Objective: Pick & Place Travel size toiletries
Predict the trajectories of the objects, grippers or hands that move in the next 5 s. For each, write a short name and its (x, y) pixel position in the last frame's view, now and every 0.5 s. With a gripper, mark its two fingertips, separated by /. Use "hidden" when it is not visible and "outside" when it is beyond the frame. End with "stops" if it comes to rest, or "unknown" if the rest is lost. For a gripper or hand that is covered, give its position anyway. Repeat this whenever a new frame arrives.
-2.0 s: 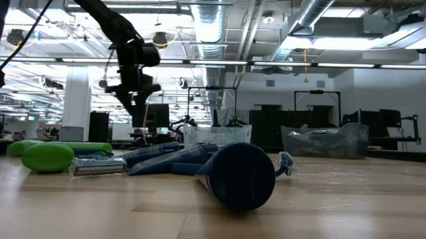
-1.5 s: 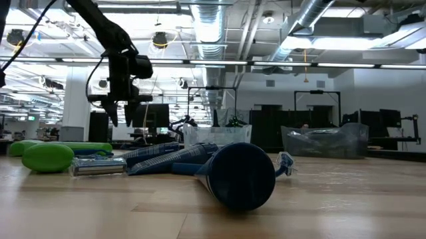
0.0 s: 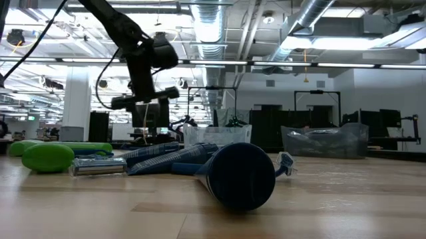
robot's left gripper: (145, 126)/(160, 122) (146, 124)/(146, 124) (127, 127)/(139, 126) (112, 140)/(130, 137) (118, 142)/(135, 139) (136, 92)/(137, 92) (117, 118)/(117, 118) (116, 137)/(116, 137) (117, 141)/(117, 141) (141, 124)/(141, 124) (135, 107)/(135, 107)
robot's right gripper: outside outside outside outside outside/(278, 1) (206, 45)/(206, 45) (220, 20)/(220, 20) (233, 10)/(233, 10) stops

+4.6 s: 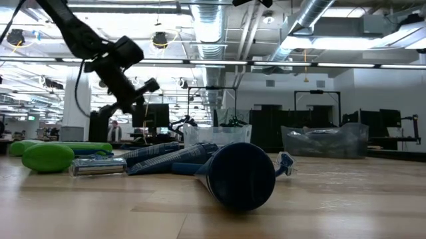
robot's left gripper: (146, 118)/(146, 118) (127, 108)/(128, 108) (126, 128)/(126, 128) (130, 121)/(130, 121) (120, 131)/(120, 131) (121, 132)/(121, 132) (125, 133)/(125, 133) (124, 137)/(124, 137) (121, 142)/(121, 142) (125, 143)/(125, 143) (134, 115)/(134, 115)

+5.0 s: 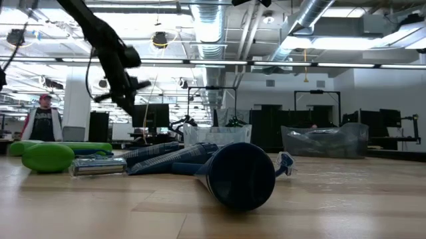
robot's left gripper: (134, 115)/(134, 115) (148, 92)/(151, 90) (137, 120)/(149, 121) (154, 141)/(160, 142) (142, 139)/(147, 139) (137, 138)/(147, 138) (140, 137)/(150, 135) (147, 135)/(153, 133) (161, 128)/(161, 128) (161, 114)/(161, 114) (145, 131)/(145, 131)

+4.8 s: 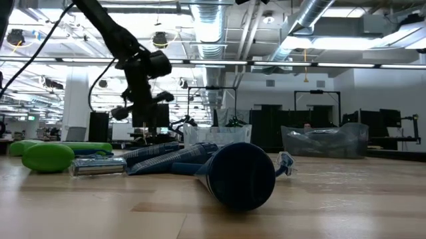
robot's left gripper: (149, 129)/(149, 129) (136, 138)/(136, 138) (126, 148)/(126, 148) (138, 137)/(138, 137) (127, 136)/(127, 136) (116, 144)/(116, 144) (124, 144)/(124, 144) (140, 135)/(140, 135) (127, 141)/(127, 141) (128, 148)/(128, 148) (145, 150)/(145, 150)

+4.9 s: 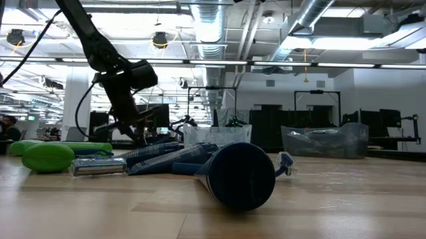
robot's left gripper: (141, 151)/(141, 151) (161, 124)/(161, 124) (163, 109)/(171, 104) (158, 145)/(168, 146) (159, 157)/(162, 157) (171, 120)/(171, 119) outside outside outside outside outside
robot's right gripper: (232, 2)/(232, 2) outside outside outside outside outside stops

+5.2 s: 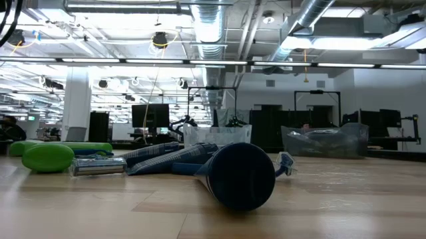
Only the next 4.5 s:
blue disposable razor: (92, 153) (92, 153) (92, 153) (92, 153) (92, 153) (92, 153) (94, 137) (98, 74) (55, 32) hidden
robot's left gripper: outside (118, 67)/(124, 52) (115, 140)/(124, 134) (111, 135)/(115, 135) (103, 142)/(105, 143) (93, 159)/(91, 162) (99, 158)/(99, 158) (133, 74)/(134, 71) outside outside

